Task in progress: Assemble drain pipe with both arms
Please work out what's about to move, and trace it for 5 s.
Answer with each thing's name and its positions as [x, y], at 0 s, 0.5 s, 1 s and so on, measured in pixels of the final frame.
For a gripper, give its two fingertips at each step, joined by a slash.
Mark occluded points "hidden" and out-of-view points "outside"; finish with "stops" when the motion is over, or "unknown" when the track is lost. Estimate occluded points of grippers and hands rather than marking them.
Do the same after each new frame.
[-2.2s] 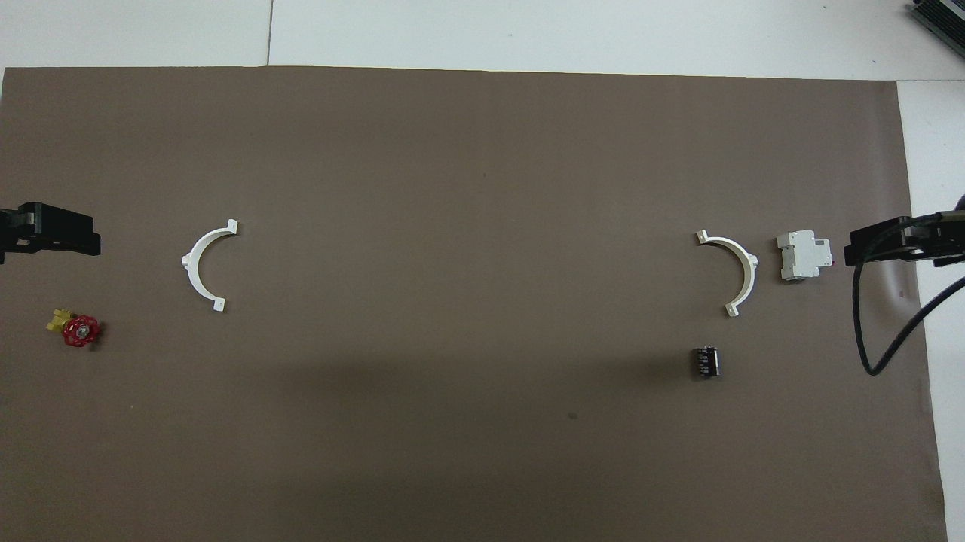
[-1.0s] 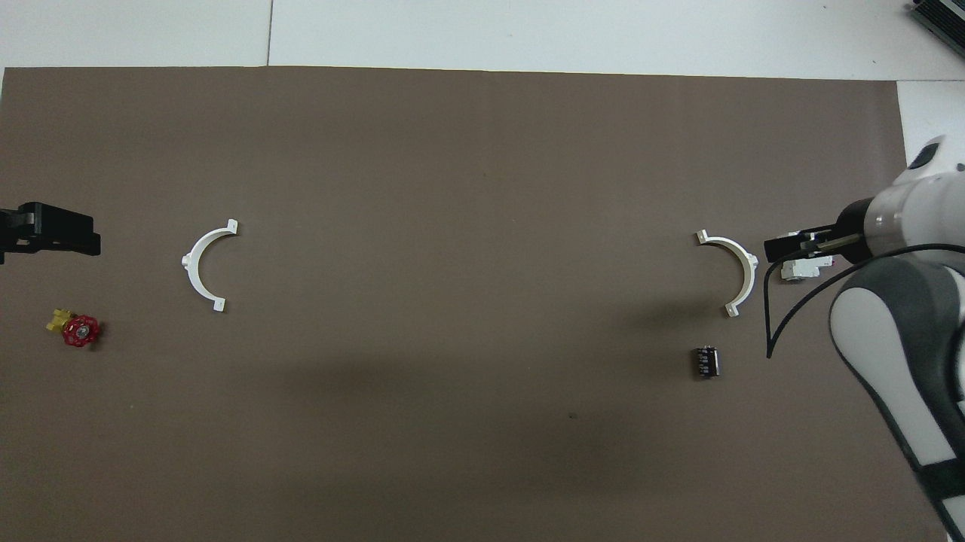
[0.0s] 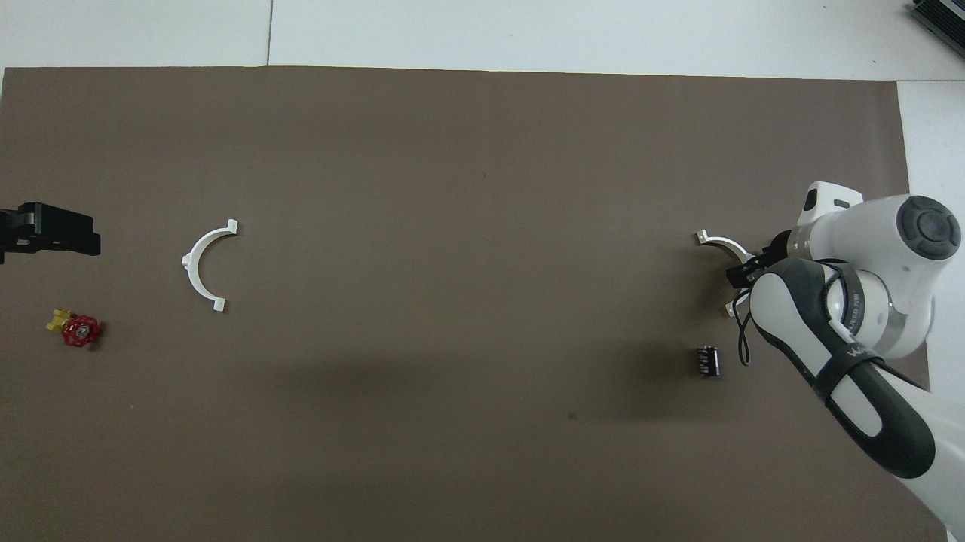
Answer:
white half-ring pipe clamp: [728, 273] [718, 274] [650, 250] [533, 271] [502, 288] [498, 294] [493, 301] stops
robot's left gripper: [86, 239]/outside [86, 239]/outside [86, 239]/outside [86, 239]/outside [86, 239]/outside [86, 239]/outside [86, 239]/outside [86, 239]/outside [96, 246]/[5, 254] [82, 245]/outside [139, 253]/[68, 268]
robot's right gripper: [767, 251]/[732, 272] [752, 253]/[742, 258] [678, 239]/[666, 242] [558, 269]/[546, 270] [525, 286]/[513, 286] [524, 290]/[513, 290] [526, 295]/[499, 297] [574, 261]/[519, 262] [742, 237]/[679, 233] [867, 269]/[794, 263] [929, 276]/[850, 279]

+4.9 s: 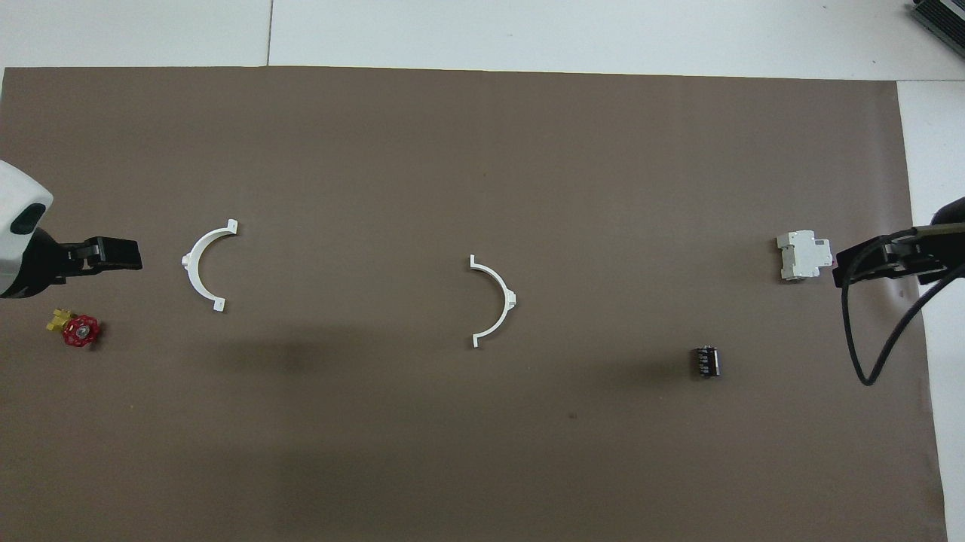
white half-ring pipe clamp: [210, 265] [210, 265] [210, 265] [210, 265] [210, 265] [214, 263] [246, 260] [318, 264] [395, 288] [427, 301] [439, 303]
robot's left gripper: [129, 255]/[56, 269] [199, 255]/[142, 268] [210, 261]/[155, 269] [215, 259]/[162, 267] [211, 256]/[159, 265] [207, 255]/[182, 259] [201, 254]/[189, 255] [302, 265]/[290, 269] [387, 295]/[376, 301] [412, 307]/[401, 311] [429, 308]/[418, 312]
robot's right gripper: [920, 274]/[841, 277] [942, 281]/[865, 283] [942, 281]/[865, 283] [942, 274]/[865, 276] [942, 274]/[865, 275] [942, 273]/[865, 275] [942, 273]/[865, 275] [941, 272]/[863, 274] [941, 257]/[862, 258] [946, 251]/[866, 251] [957, 256]/[875, 257]

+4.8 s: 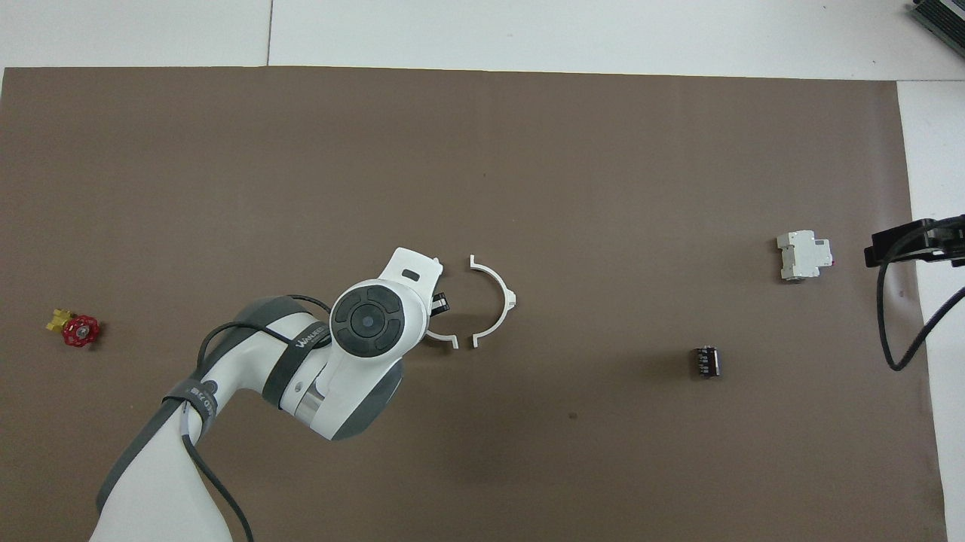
white half-ring pipe clamp: [431, 303] [447, 304] stops
robot's left gripper: [416, 308]/[406, 313] [434, 307]/[423, 310] [436, 302]/[425, 305] [434, 301]/[423, 304] [435, 302]/[423, 304] [439, 305]/[428, 308] [451, 303]/[416, 311] [453, 297]/[403, 309] [348, 265]/[285, 270] [98, 258]/[14, 254] [3, 282]/outside

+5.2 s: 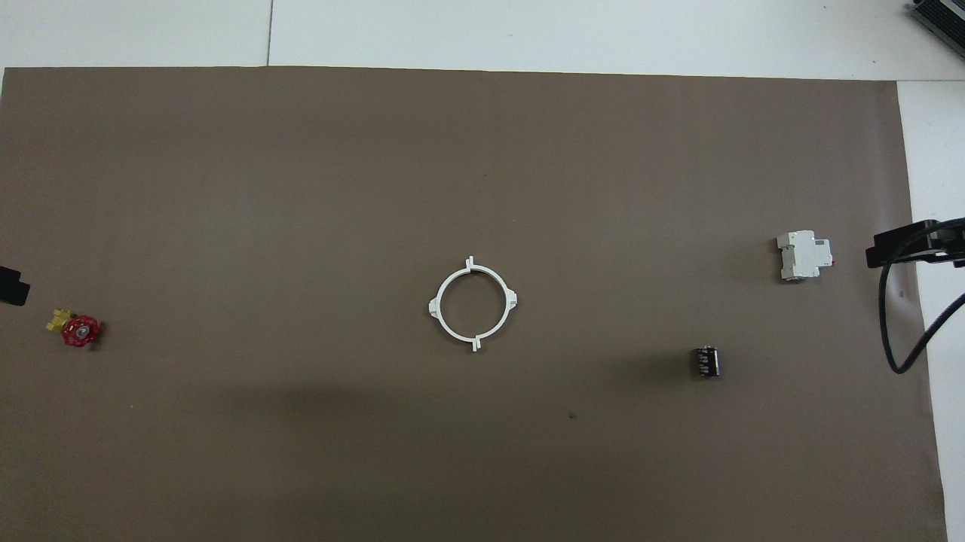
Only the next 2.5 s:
robot's left gripper: [11, 289]/outside [57, 302]/outside [95, 277]/[2, 280] [85, 276]/outside stops

